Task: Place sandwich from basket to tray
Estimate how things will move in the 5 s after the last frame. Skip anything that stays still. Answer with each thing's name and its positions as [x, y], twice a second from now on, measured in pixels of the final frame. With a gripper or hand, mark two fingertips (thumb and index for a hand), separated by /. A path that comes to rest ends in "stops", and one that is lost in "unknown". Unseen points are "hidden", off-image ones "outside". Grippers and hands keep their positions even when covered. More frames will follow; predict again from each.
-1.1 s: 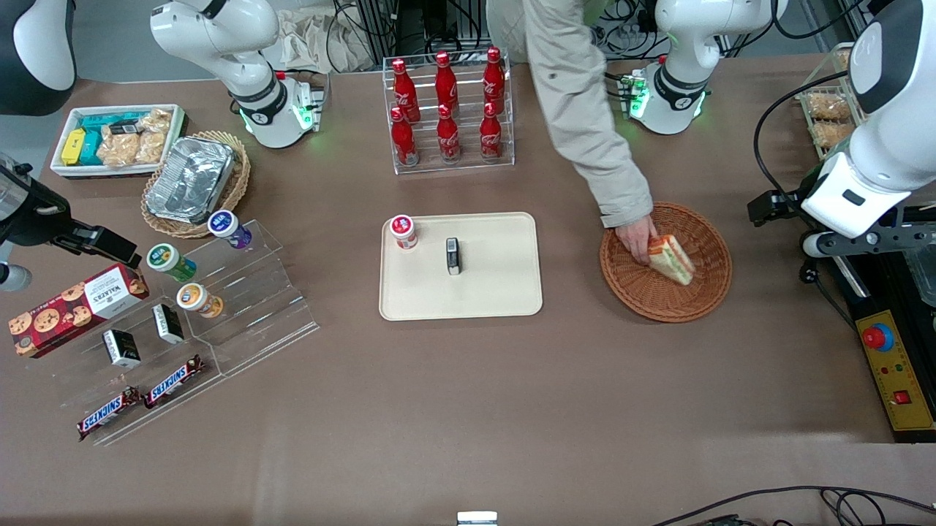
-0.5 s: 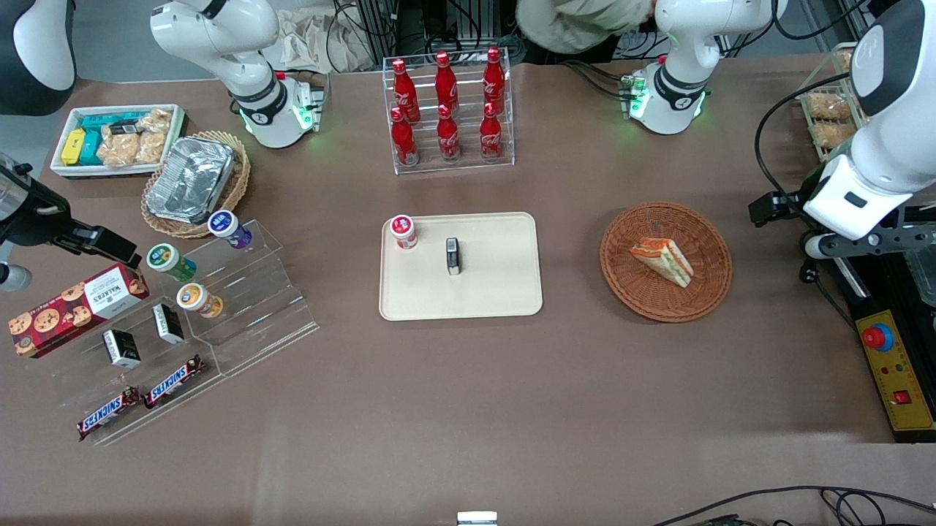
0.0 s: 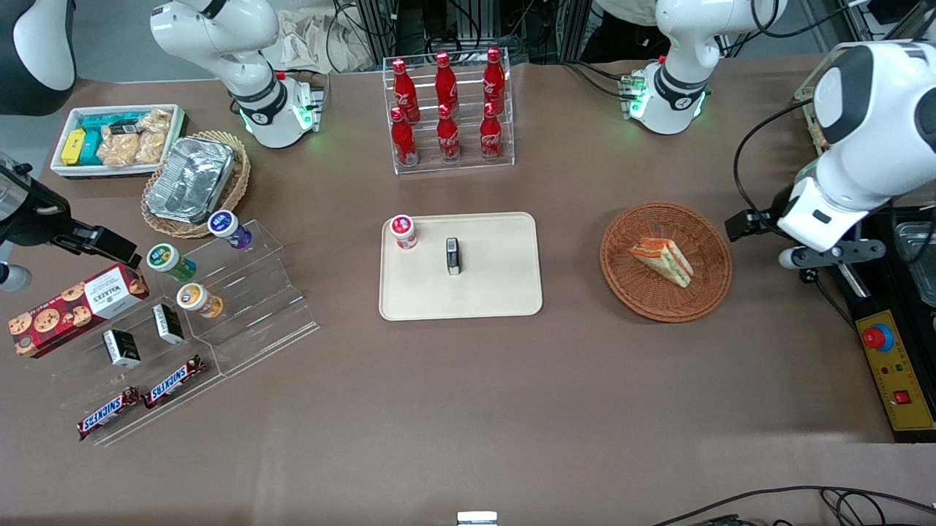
wrapped triangular sandwich: [664, 260] [664, 260] [664, 260] [664, 260] [664, 260] [664, 261] [664, 263] [688, 257] [716, 256] [733, 267] [712, 268]
human hand: outside outside outside outside outside outside [594, 7]/[591, 15] [526, 7]/[523, 14] [458, 10]/[455, 20] [430, 20]/[427, 32] [447, 24]/[444, 34]
gripper: [734, 236]/[785, 229] [725, 233]/[771, 222] [697, 249]/[731, 227] [683, 265]/[708, 237] [665, 267]/[688, 239] [657, 264]/[679, 238] [658, 258]/[665, 249] [675, 250]/[680, 245] [714, 247]/[721, 242] [729, 249]/[738, 247] [721, 243]/[730, 243]

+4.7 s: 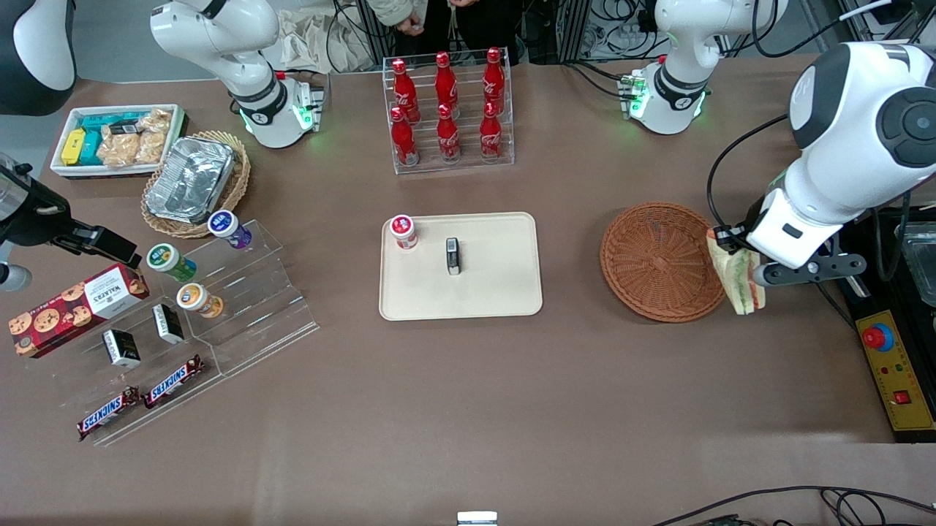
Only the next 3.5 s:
wrapped triangular sandwich: [737, 272] [687, 264] [637, 257] [565, 266] [526, 282] [521, 282] stops
human hand: [417, 25]/[414, 35] [476, 23]/[473, 32] [535, 21]/[532, 30] outside outside outside outside [630, 3]/[633, 10]
gripper: [730, 249]/[739, 248] [694, 235]/[703, 236] [637, 219]/[646, 221] [563, 230]/[571, 232] [518, 259]/[525, 259] [513, 263]/[519, 264] [512, 263]/[536, 263] [571, 260]/[616, 258]

